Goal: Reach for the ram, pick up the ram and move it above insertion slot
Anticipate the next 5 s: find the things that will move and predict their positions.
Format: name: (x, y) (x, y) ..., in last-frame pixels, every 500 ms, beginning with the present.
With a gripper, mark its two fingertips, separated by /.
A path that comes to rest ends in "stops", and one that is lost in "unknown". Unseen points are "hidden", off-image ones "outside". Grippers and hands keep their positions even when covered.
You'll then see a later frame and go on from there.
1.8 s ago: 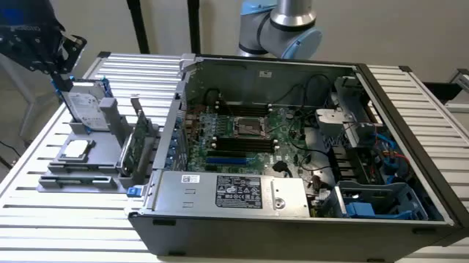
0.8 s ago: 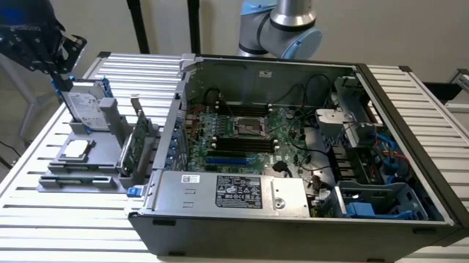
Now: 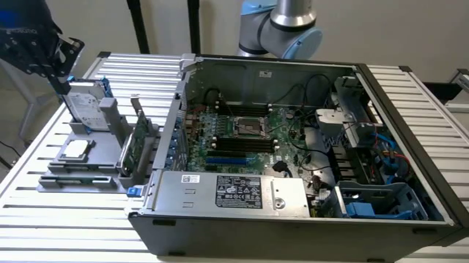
gripper: (69, 92)/(68, 92) (63, 97)/(63, 97) (55, 104)/(55, 104) (51, 109)/(51, 109) (48, 114)/(48, 114) stops

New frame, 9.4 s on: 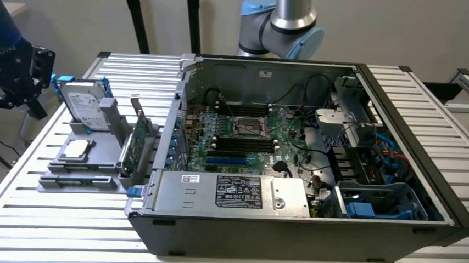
gripper: (42, 117)/(42, 118) (43, 118)/(43, 119) (44, 119)/(44, 120) (46, 120)/(45, 121) (48, 122)/(48, 122) (51, 123)/(51, 123) (51, 126)/(51, 126) (51, 126)/(50, 126) (53, 122)/(48, 131) (56, 124)/(49, 136) (58, 128)/(51, 140)

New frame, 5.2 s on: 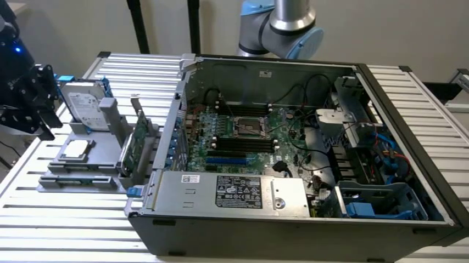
gripper: (58, 129)/(51, 141) (60, 133)/(53, 145) (62, 137)/(56, 149) (64, 140)/(58, 152) (66, 144)/(60, 156) (68, 147)/(62, 159) (70, 150)/(64, 162) (72, 153)/(66, 165) (74, 156)/(68, 168) (76, 159)/(70, 171) (77, 163)/(72, 175)

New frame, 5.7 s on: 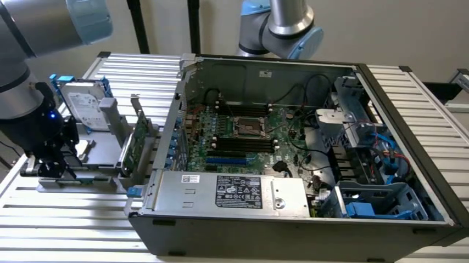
gripper: (77, 170)/(72, 182) (79, 173)/(74, 185) (81, 176)/(76, 188) (82, 178)/(77, 190) (82, 178)/(77, 190) (82, 178)/(77, 190) (82, 181)/(79, 186) stops

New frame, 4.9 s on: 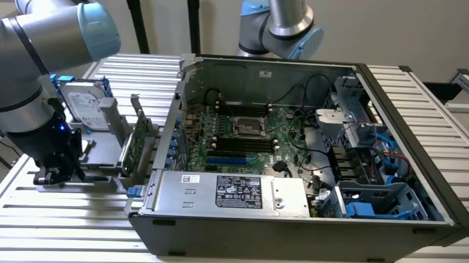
green RAM module: (75, 178) (73, 173) (70, 168) (67, 163) (70, 156) (76, 148) (82, 140) (89, 131) (100, 124) (112, 119) (126, 116)
gripper: (80, 181)/(79, 183) (77, 178)/(77, 180) (73, 172)/(72, 174) (70, 165)/(69, 167) (73, 158)/(73, 160) (82, 150)/(82, 152) (91, 141)/(91, 143) (101, 133)/(101, 134) (113, 124)/(112, 125) (126, 118)/(126, 120) (141, 115)/(140, 117)

